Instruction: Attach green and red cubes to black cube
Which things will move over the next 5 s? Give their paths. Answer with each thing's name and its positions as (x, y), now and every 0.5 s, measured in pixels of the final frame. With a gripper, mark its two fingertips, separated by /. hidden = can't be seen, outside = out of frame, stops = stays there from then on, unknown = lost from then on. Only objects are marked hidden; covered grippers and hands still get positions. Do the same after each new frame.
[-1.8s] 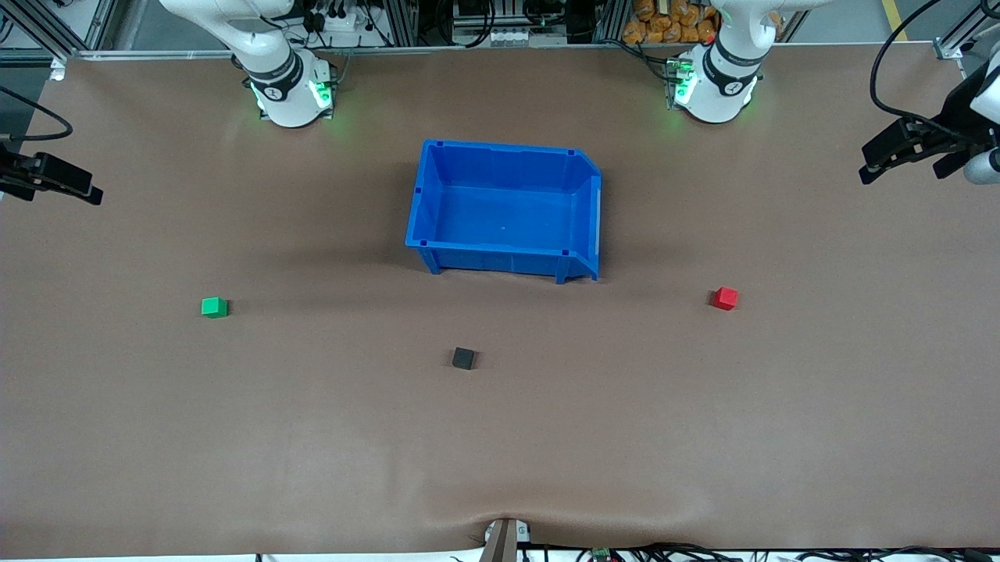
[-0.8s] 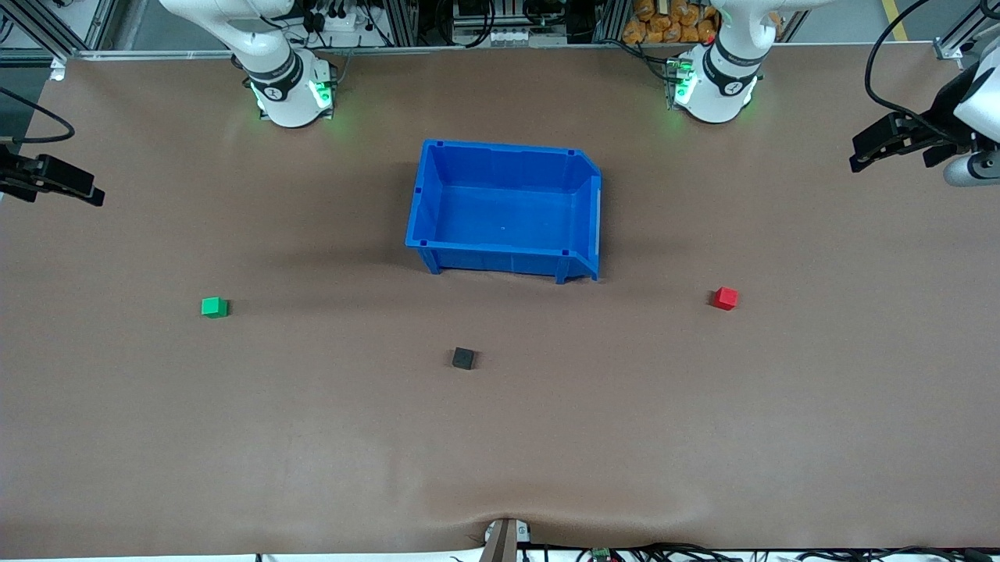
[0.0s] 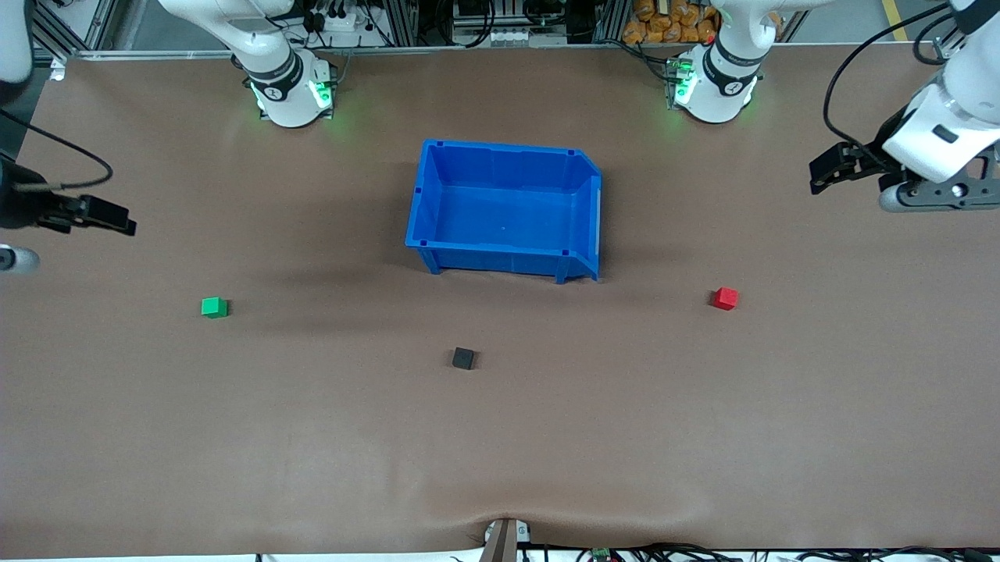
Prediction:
green cube: (214, 308) (214, 308) (214, 308) (214, 308) (214, 308) (214, 308) (214, 308) (214, 310) (210, 316) (205, 321) (213, 345)
robot's left gripper: (819, 192)/(883, 189) (786, 207)/(844, 206) (762, 218)/(814, 218) (739, 236)/(785, 244) (732, 254)/(774, 270) (725, 273)/(766, 288) (712, 287)/(747, 297) (712, 289)/(742, 298) (713, 292)/(739, 300) stops
robot's right gripper: (71, 226)/(131, 228) (120, 283)/(173, 282) (159, 299)/(204, 296) (175, 300)/(218, 294) (181, 306)/(222, 302) (195, 311)/(234, 307) (194, 312)/(234, 307) (204, 311)/(227, 308) (203, 318)/(220, 315) (197, 326)/(213, 316) (194, 355)/(205, 339)

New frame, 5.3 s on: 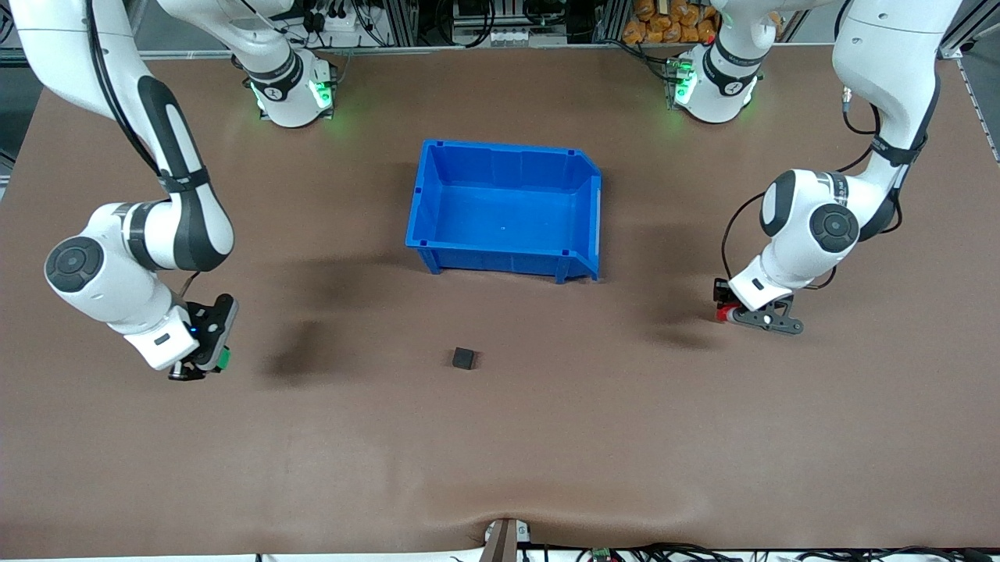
red cube: (727, 312) (714, 337) (654, 361) (619, 351) (573, 355) (549, 360) (547, 359) (587, 370) (630, 382) (640, 378) (644, 377)
robot's left gripper: (722, 307)/(739, 311) (708, 333)/(727, 338) (650, 351)/(668, 360) (599, 343)/(616, 355) (563, 348)/(573, 364) (539, 348)/(543, 366) (540, 346)/(542, 364) (596, 365)/(601, 384) (631, 374)/(637, 393) (641, 366)/(647, 386) (643, 367)/(649, 386)
robot's right gripper: (213, 369)/(221, 351) (235, 374)/(238, 356) (271, 362)/(274, 343) (292, 351)/(297, 332) (300, 344)/(306, 325) (318, 338)/(326, 320) (348, 343)/(356, 325) (348, 346)/(356, 328) (390, 350)/(398, 333) (423, 358)/(430, 341) (435, 361)/(440, 344)

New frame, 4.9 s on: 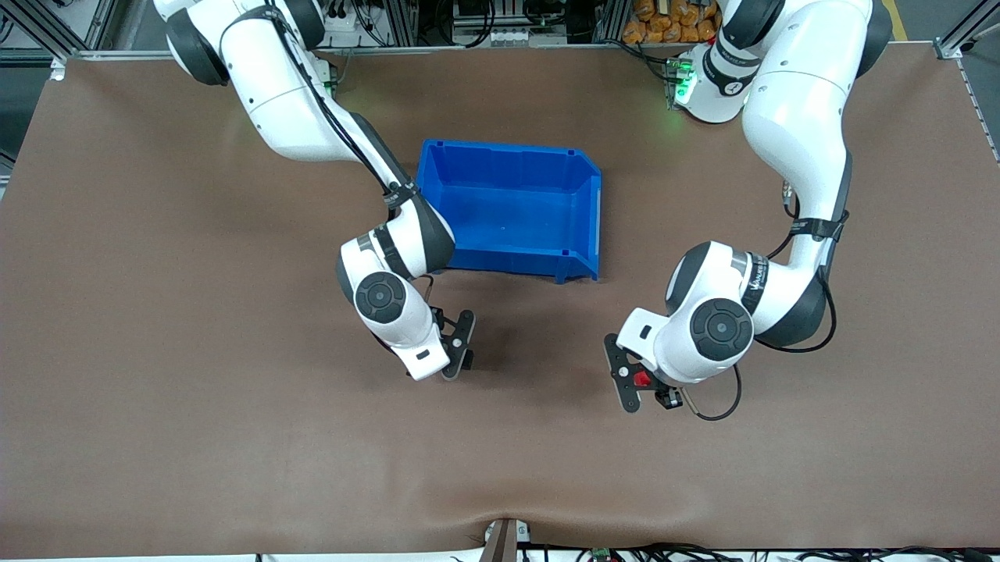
red cube: (642, 378) (651, 376) (659, 375) (667, 373) (656, 370) (634, 362) (561, 366) (527, 355) (507, 349) (502, 349) (496, 351)
robot's left gripper: (642, 367)/(648, 386) (651, 366)/(658, 385) (660, 361)/(668, 381) (664, 359)/(671, 379) (651, 353)/(661, 372) (631, 347)/(643, 365) (560, 360)/(567, 378) (524, 349)/(529, 366) (506, 335)/(510, 352) (499, 336)/(502, 353) (495, 342)/(498, 359)
robot's right gripper: (432, 360)/(438, 343) (437, 363)/(443, 346) (444, 364)/(449, 347) (448, 368)/(456, 341) (445, 379)/(458, 338) (376, 390)/(400, 346) (252, 394)/(299, 358) (104, 342)/(166, 311) (20, 287)/(87, 265) (44, 248)/(105, 237) (64, 201)/(127, 198)

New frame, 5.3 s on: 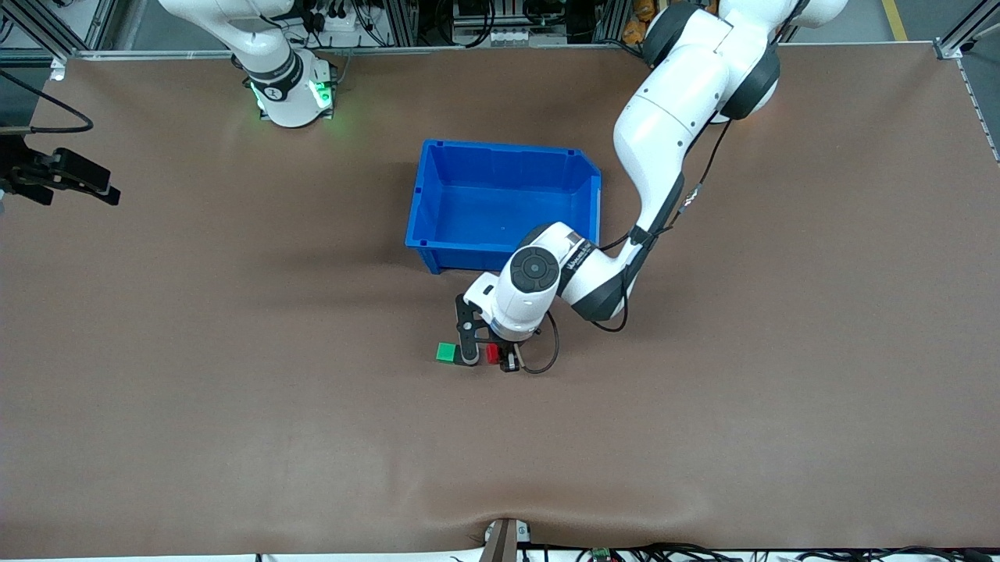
robot's left gripper: (494, 345)/(497, 362) (494, 347)/(497, 364) (493, 348)/(496, 365) (487, 344)/(490, 361) (486, 344)/(489, 361) (485, 344)/(488, 361) (481, 345)/(484, 361) (481, 345)/(484, 361) (473, 331)/(484, 362) (483, 323)/(497, 362) (561, 320)/(587, 364)
robot's right gripper: (54, 200)/(116, 199) (30, 191)/(92, 194) (33, 191)/(95, 194) (40, 187)/(101, 190) (40, 187)/(101, 190) (41, 187)/(102, 190) (44, 187)/(105, 190) (44, 187)/(105, 190) (54, 189)/(116, 190) stops

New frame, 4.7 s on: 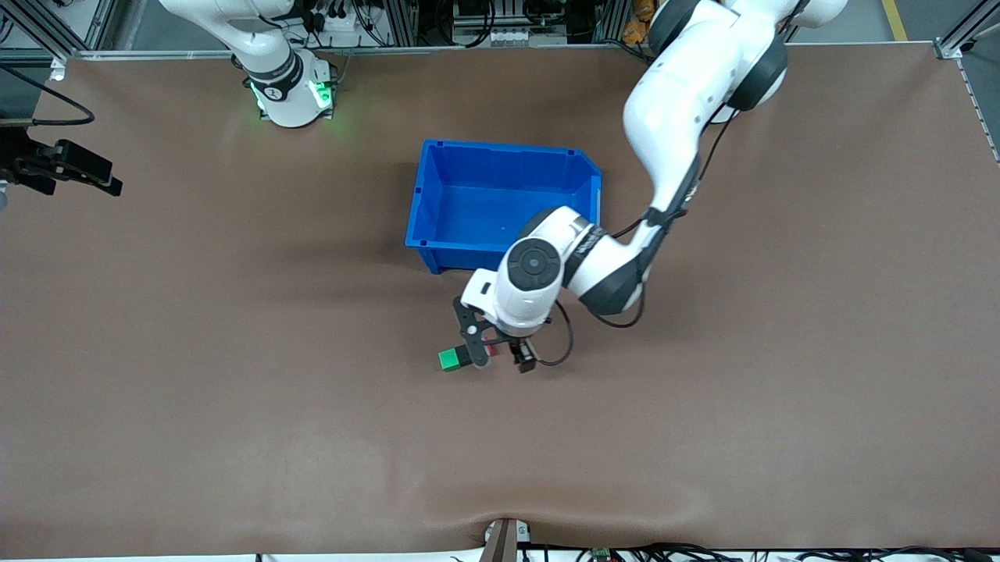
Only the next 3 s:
robot's left gripper: (498, 322)/(514, 362) (608, 320)/(646, 361) (692, 297)/(756, 308) (798, 274)/(871, 270) (841, 222)/(915, 213) (831, 174)/(897, 163) (832, 172)/(897, 162)
robot's right gripper: (57, 189)/(118, 190) (54, 189)/(116, 190) (45, 190)/(107, 191) (42, 190)/(104, 192) (42, 190)/(104, 192) (34, 189)/(96, 192) (34, 189)/(96, 192)

